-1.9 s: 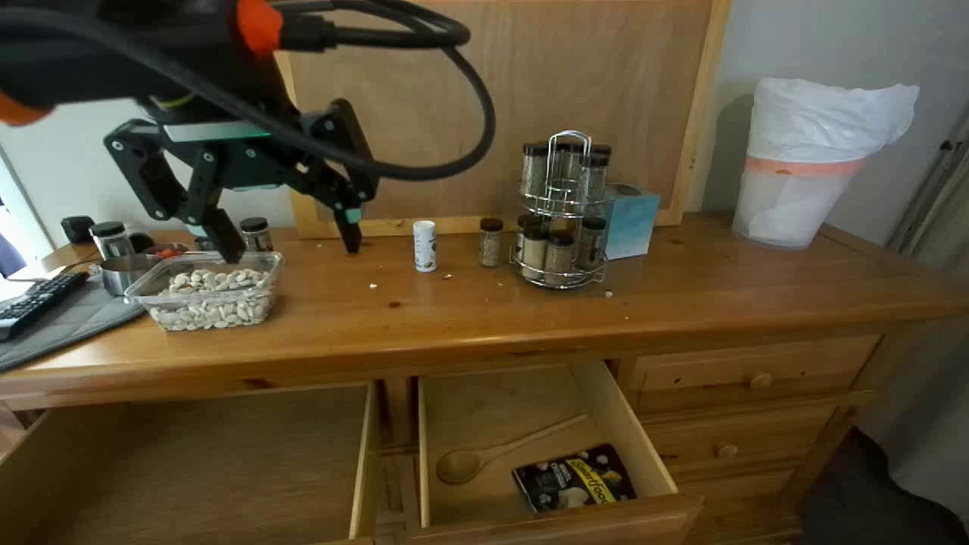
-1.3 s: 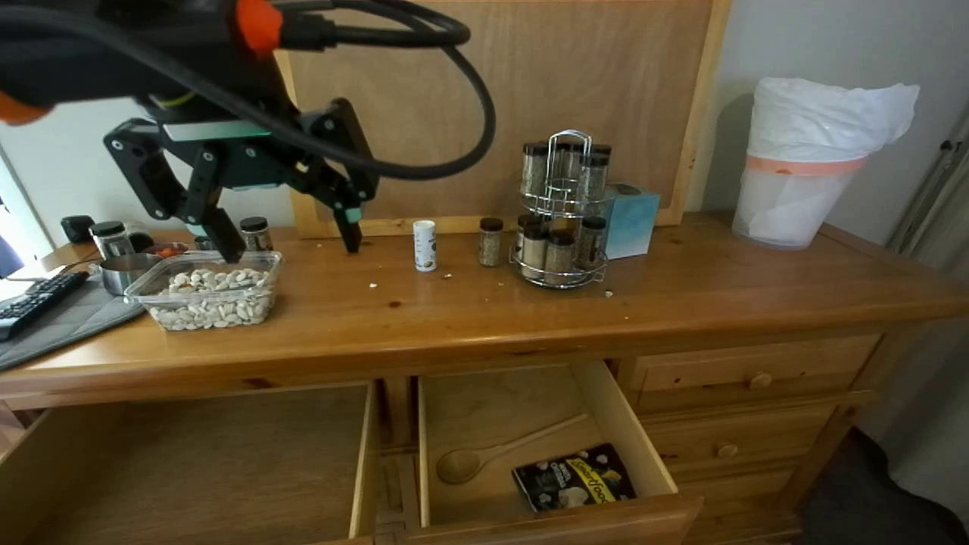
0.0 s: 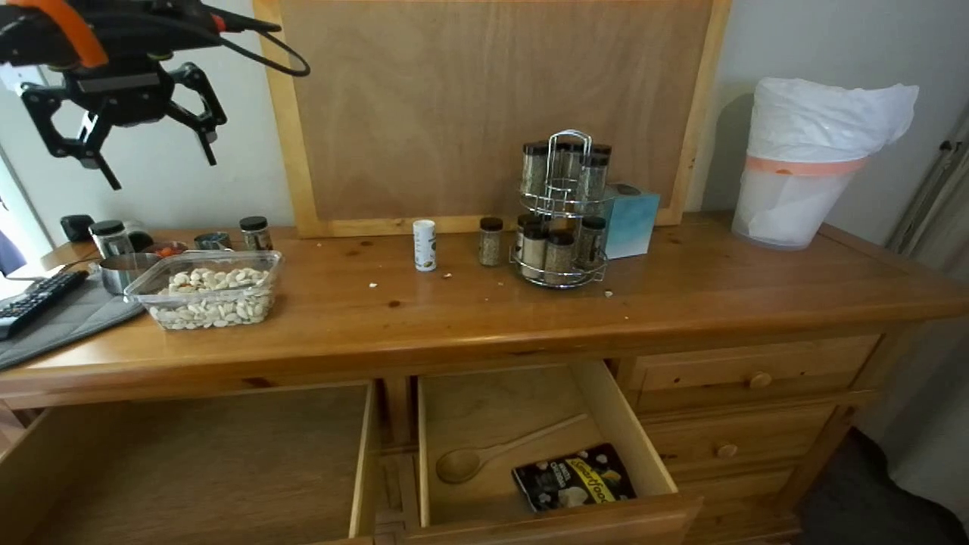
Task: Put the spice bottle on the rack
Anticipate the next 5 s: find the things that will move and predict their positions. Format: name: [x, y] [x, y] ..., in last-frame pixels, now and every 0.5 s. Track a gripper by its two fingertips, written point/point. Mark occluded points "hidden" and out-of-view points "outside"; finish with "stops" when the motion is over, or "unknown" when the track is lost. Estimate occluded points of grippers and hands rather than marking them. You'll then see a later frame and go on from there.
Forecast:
gripper: [211, 163]/[125, 186] [204, 191]/[147, 219] [209, 195]/[160, 225] [208, 195]/[159, 225] [204, 196]/[155, 226] [163, 194]/[115, 225] [148, 199]/[102, 227] [129, 217]/[86, 244] [137, 225]/[95, 250] [139, 226]/[98, 249] [126, 239]/[96, 255]

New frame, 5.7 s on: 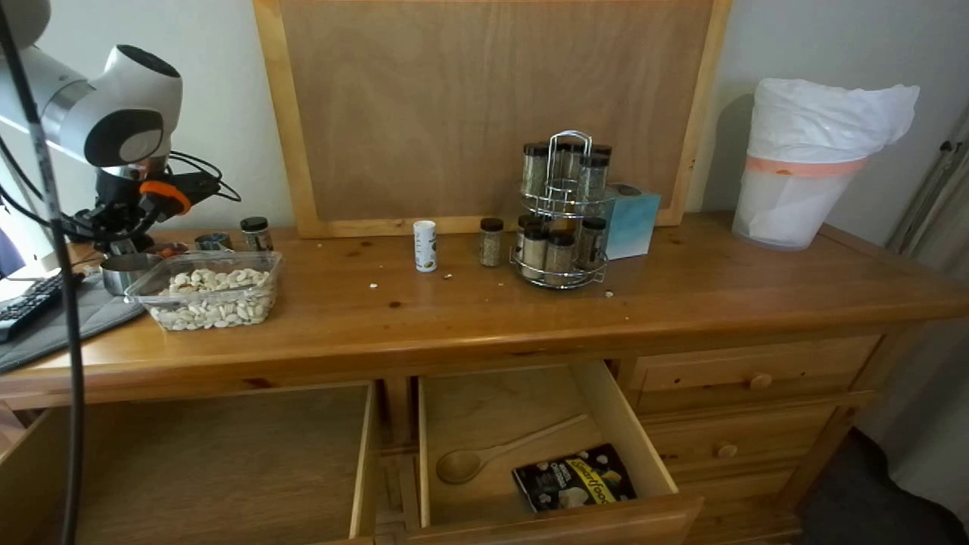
spice bottle with black cap and white label: [121, 248] [130, 214] [139, 179] [147, 156] [152, 156] [184, 156] [185, 157] [242, 149] [309, 140] [377, 131] [471, 123]
gripper: [126, 240]/[105, 251] [131, 207]/[109, 218] [127, 161]/[100, 169] [167, 148]/[134, 152] [169, 149]/[129, 151] [209, 145]/[168, 149] [206, 146]/[165, 150] [217, 148]/[176, 151] [305, 133]/[268, 136] [397, 121]/[362, 121] [493, 115]/[460, 114]

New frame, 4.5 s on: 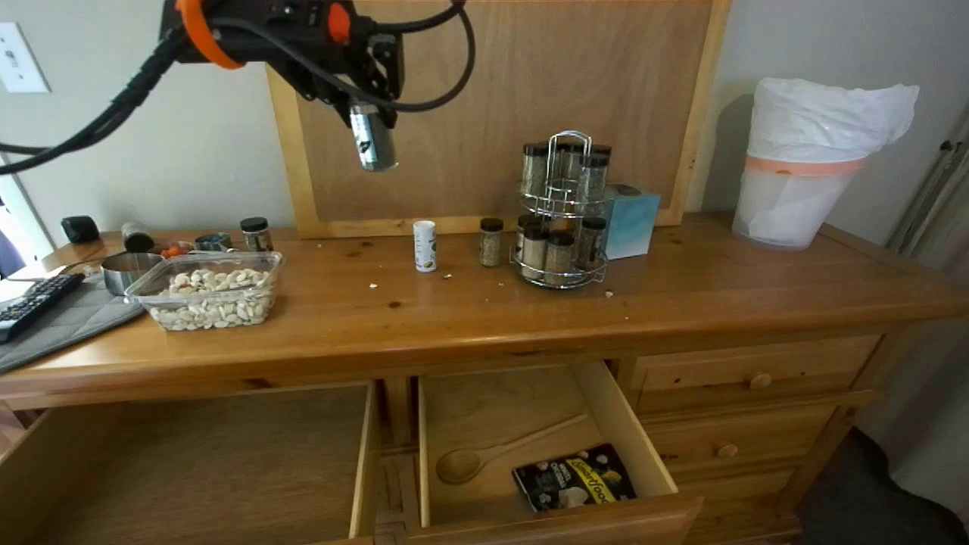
spice bottle with black cap and white label: [371, 132] [465, 123] [484, 125] [486, 128] [491, 141] [523, 144] [530, 151] [535, 158] [539, 165] stops
gripper: [390, 121]/[356, 122] [487, 115]/[455, 114] [506, 118]/[474, 117] [507, 120]/[475, 119] [509, 136]/[481, 132] [540, 139]/[515, 132] [564, 146]/[540, 139] [559, 157]/[536, 149] [554, 167]/[532, 159] [553, 172]/[531, 164] [550, 178]/[529, 170]

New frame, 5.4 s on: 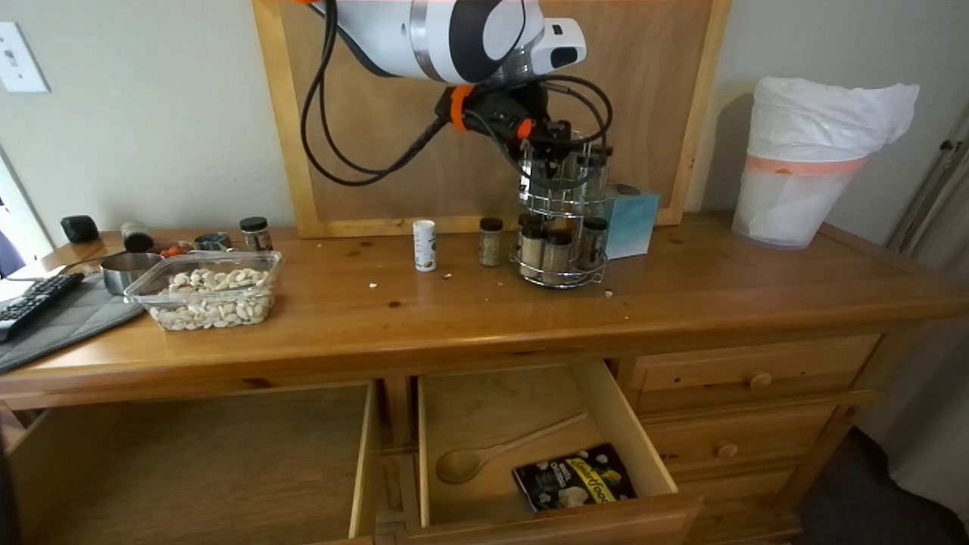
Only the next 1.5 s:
gripper: [552, 174]/[519, 162] [543, 185]/[498, 173] [481, 152]/[424, 144] [427, 114]/[360, 109]

